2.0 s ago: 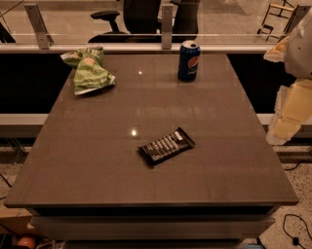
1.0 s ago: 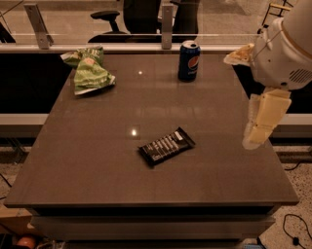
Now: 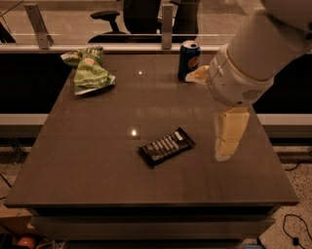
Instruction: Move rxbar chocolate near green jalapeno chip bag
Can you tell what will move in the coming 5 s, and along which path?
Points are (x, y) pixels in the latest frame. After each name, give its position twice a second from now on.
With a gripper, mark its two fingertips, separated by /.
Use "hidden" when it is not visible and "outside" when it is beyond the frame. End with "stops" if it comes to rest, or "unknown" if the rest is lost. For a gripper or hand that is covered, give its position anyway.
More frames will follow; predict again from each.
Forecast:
black rxbar chocolate bar: (166, 147) (166, 147) (166, 147) (166, 147) (166, 147) (166, 147) (166, 147) (166, 147) (166, 147) (168, 156) (170, 158)
robot gripper with yellow fingers: (221, 159)/(186, 79) (213, 160)/(181, 83) (208, 159)/(177, 85) (204, 164)/(168, 95) (200, 169)/(160, 104) (196, 175)/(155, 112) (193, 179)/(151, 119) (190, 178)/(154, 129) (186, 175)/(158, 137) (182, 168)/(164, 146) (183, 166)/(167, 147)

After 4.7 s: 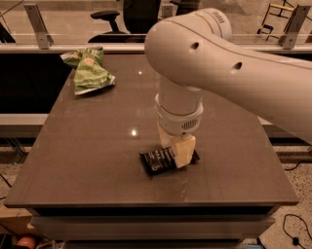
black rxbar chocolate bar: (169, 159) (171, 157) (173, 152) (174, 143) (175, 130) (175, 114) (173, 101) (163, 93) (150, 89) (137, 90) (127, 92)
robot gripper with yellow fingers: (181, 166)/(166, 148) (183, 165)/(168, 147) (185, 160)/(170, 141) (187, 151)/(171, 132) (188, 138)/(172, 119) (188, 121)/(172, 103) (185, 107)/(170, 90) (176, 101)/(161, 83) (162, 96)/(148, 80) (149, 96)/(135, 80) (139, 98)/(125, 83)

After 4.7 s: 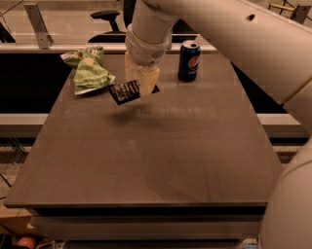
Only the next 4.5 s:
black rxbar chocolate bar: (133, 90) (125, 93) (118, 95) (112, 96) (109, 97) (111, 98) (114, 98) (114, 98) (112, 97) (110, 95)
robot gripper with yellow fingers: (145, 96)/(130, 81) (137, 99)/(122, 84) (129, 101)/(115, 87) (124, 102)/(110, 88) (120, 102)/(107, 88) (122, 103)/(108, 89) (125, 103)/(112, 89) (125, 103)/(112, 89) (123, 101)/(111, 88) (121, 99)/(109, 86)

